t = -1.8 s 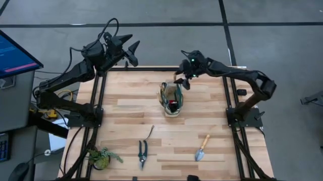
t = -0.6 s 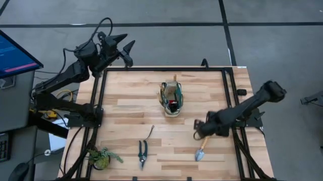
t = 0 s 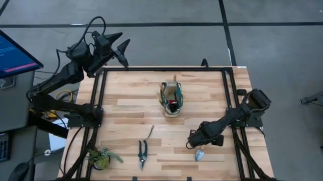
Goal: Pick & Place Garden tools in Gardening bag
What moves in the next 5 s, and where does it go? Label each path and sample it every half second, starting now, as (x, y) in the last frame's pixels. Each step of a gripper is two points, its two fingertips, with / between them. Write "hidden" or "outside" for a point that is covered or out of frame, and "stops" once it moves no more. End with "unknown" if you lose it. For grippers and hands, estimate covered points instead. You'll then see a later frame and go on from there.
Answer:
trowel with wooden handle: (202, 149) (200, 150) (203, 116) (199, 92) (188, 88) (187, 91) (184, 93) (181, 98) stops
robot's left gripper: (122, 33)/(129, 38) (122, 33)/(129, 38) (122, 32)/(129, 38) (122, 33)/(129, 38) (123, 34)/(129, 38) (123, 34)/(129, 38) (123, 33)/(129, 38) (122, 33)/(129, 37) (123, 33)/(129, 38) (134, 76)/(139, 80) (139, 109)/(145, 113)
robot's right gripper: (200, 140)/(209, 142) (201, 141)/(203, 142) (201, 108)/(203, 108) (192, 83)/(193, 82) (183, 86)/(183, 84) (183, 88)/(184, 87) (181, 89)/(182, 87) (178, 94)/(179, 92) (177, 96)/(181, 87) (188, 88)/(194, 79) (190, 90)/(196, 81)

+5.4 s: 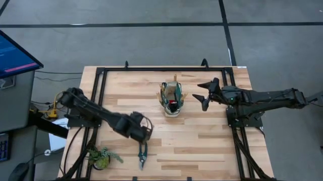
green pruning shears: (143, 154) (143, 154) (142, 154) (140, 154) (151, 126) (152, 108) (150, 105) (153, 105) (160, 105) (163, 103) (165, 104)
robot's left gripper: (138, 126)/(144, 129) (135, 143)/(142, 144) (136, 144)/(142, 145) (140, 145)/(140, 145) (151, 114)/(152, 115) (147, 97)/(147, 97) (144, 95)/(145, 95) (147, 97)/(148, 97) (155, 97)/(156, 97) (157, 94)/(158, 94) (159, 96)/(159, 96)
robot's right gripper: (192, 94)/(197, 85) (193, 98)/(197, 89) (193, 102)/(197, 92) (194, 101)/(197, 91) (196, 100)/(199, 89) (185, 113)/(185, 112) (174, 119)/(174, 119) (175, 109)/(175, 109) (176, 104)/(176, 104) (178, 100)/(178, 100) (191, 86)/(191, 86)

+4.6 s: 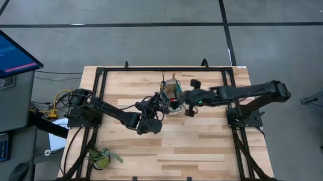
green pruning shears: (164, 103) (165, 104) (165, 103) (167, 104) (168, 104) (171, 105) (174, 105) stops
robot's left gripper: (157, 93)/(158, 93) (160, 97)/(161, 97) (160, 94)/(161, 94) (162, 94)/(162, 94) (163, 96)/(164, 96) (166, 96)/(167, 96) (169, 96)/(172, 97) (169, 94)/(175, 98) (160, 81)/(169, 86) (147, 67)/(153, 70) (127, 60)/(127, 60)
robot's right gripper: (179, 98)/(179, 98) (194, 85)/(194, 85) (198, 85)/(198, 85) (198, 85)/(198, 85) (198, 85)/(198, 85) (191, 91)/(191, 91) (189, 98)/(190, 92) (189, 99)/(191, 91) (190, 96)/(191, 89) (200, 84)/(202, 77) (216, 70)/(216, 70)

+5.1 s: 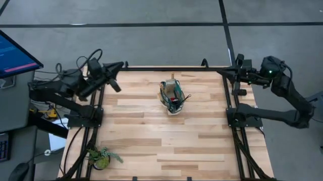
robot's left gripper: (124, 61)/(124, 61) (120, 77)/(120, 77) (121, 86)/(121, 86) (118, 87)/(118, 87) (121, 90)/(121, 90) stops
robot's right gripper: (216, 70)/(216, 70) (208, 82)/(208, 82) (210, 80)/(210, 80) (209, 85)/(209, 85) (202, 93)/(202, 93) (216, 87)/(216, 87) (209, 90)/(209, 90) stops

